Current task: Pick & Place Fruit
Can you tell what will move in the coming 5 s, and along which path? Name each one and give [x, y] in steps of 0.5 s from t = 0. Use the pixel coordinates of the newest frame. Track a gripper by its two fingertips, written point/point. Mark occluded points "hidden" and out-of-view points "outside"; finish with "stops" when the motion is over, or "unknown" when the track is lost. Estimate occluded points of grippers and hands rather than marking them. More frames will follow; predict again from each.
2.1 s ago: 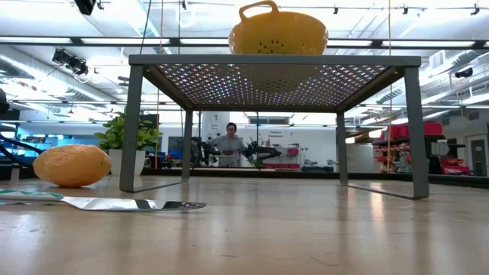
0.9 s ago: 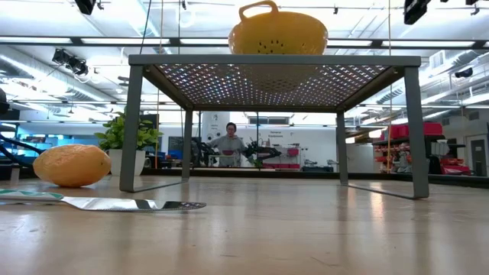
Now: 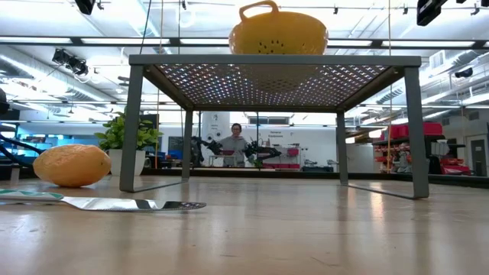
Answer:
robot's left gripper: outside outside outside outside outside outside outside [105, 22]/outside [112, 40]/outside [93, 74]/[39, 49] [98, 86]/[38, 63]

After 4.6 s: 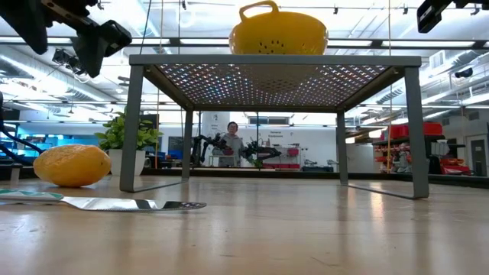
robot's left gripper: [96, 75]/[44, 52] [98, 91]/[35, 71] [100, 96]/[42, 80] [87, 124]/[22, 115] [111, 122]/[64, 116] [106, 138]/[53, 133] [100, 159]/[43, 159] [98, 166]/[40, 168] [98, 166]/[39, 168] [96, 167]/[40, 168] [92, 167]/[48, 168]

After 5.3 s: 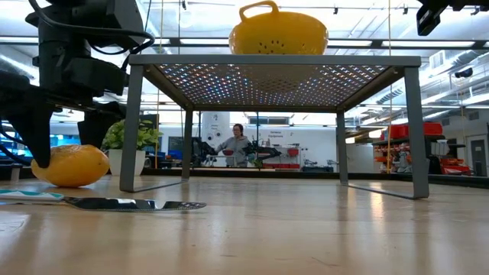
orange mango: [70, 166] [73, 158] [73, 152] [68, 129] [69, 110] [70, 90] [81, 63] [107, 38] [139, 20] [170, 1] [195, 2]
robot's left gripper: [91, 167]/[47, 168] [93, 161]/[50, 162] [92, 154]/[49, 152] [84, 133]/[42, 127] [87, 122]/[49, 113] [85, 94]/[55, 75] [85, 87]/[58, 68] [124, 31]/[106, 7] [138, 11]/outside outside outside

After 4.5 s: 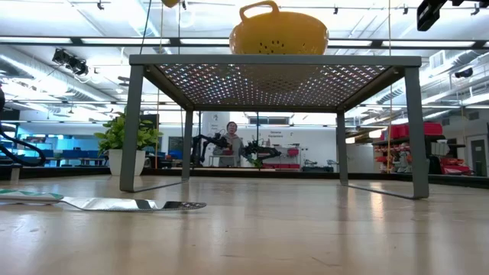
orange mango: [170, 1] [195, 2] [220, 3] [238, 6] [258, 12] [261, 13] [264, 14] hidden hidden hidden hidden
robot's left gripper: outside outside outside outside [260, 8]/outside [265, 14]/outside [265, 14]/outside [261, 25]/outside [253, 7]/outside outside outside

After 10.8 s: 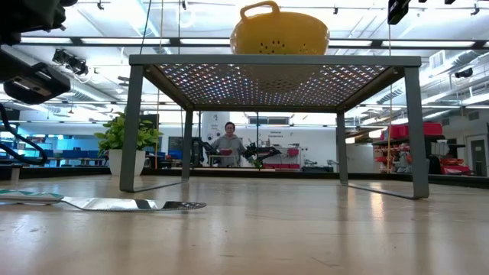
knife with green and white handle: [93, 202] [93, 202] [93, 202] [93, 202] [93, 202] [93, 202] [93, 202] [94, 201] [95, 201] [94, 202] [83, 205]

